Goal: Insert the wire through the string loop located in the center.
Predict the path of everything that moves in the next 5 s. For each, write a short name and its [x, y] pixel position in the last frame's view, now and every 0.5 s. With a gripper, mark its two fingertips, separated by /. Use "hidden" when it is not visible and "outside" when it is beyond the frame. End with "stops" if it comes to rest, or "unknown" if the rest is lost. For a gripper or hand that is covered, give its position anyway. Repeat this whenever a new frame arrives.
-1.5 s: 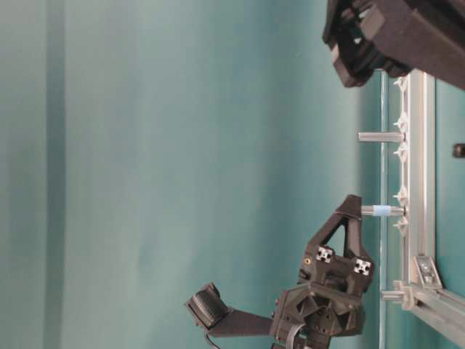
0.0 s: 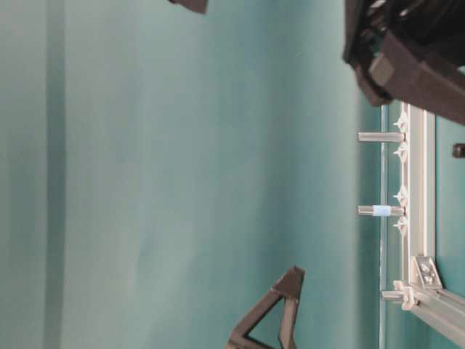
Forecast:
left gripper: [299, 268]/[300, 269] [304, 278]/[305, 280] [309, 289]/[310, 291] [313, 298]/[315, 300] [315, 299]/[316, 300] [316, 299]/[317, 301] [317, 299]/[318, 301] [317, 300]/[319, 301] [318, 300]/[320, 301] [319, 300]/[320, 302] [321, 302]/[323, 304]

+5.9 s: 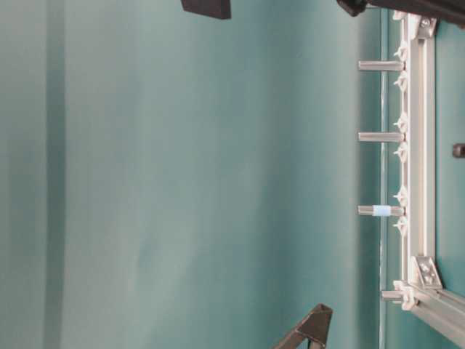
left gripper: [325, 305]/[328, 307] [325, 305]/[328, 307] [325, 305]/[328, 307] [334, 309]/[337, 311] [345, 314]/[347, 316] [357, 315]/[361, 318] [373, 285]/[383, 290] [404, 239]/[430, 249] outside outside outside

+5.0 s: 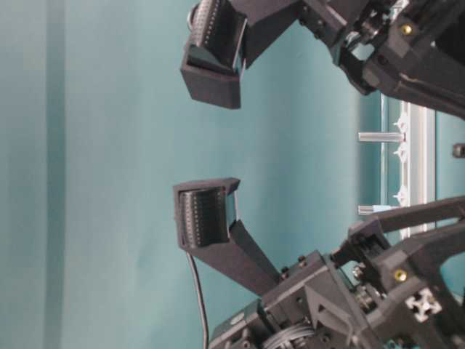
right gripper: outside outside outside outside outside outside outside outside [448, 28]/[451, 23] [450, 26]/[453, 21] [456, 19]/[459, 14]

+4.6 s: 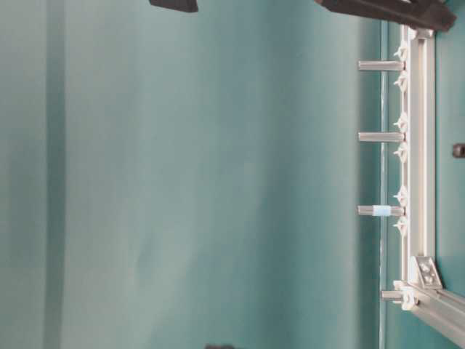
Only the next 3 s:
right gripper: [450, 25]/[453, 20] [458, 17]/[461, 12] stops

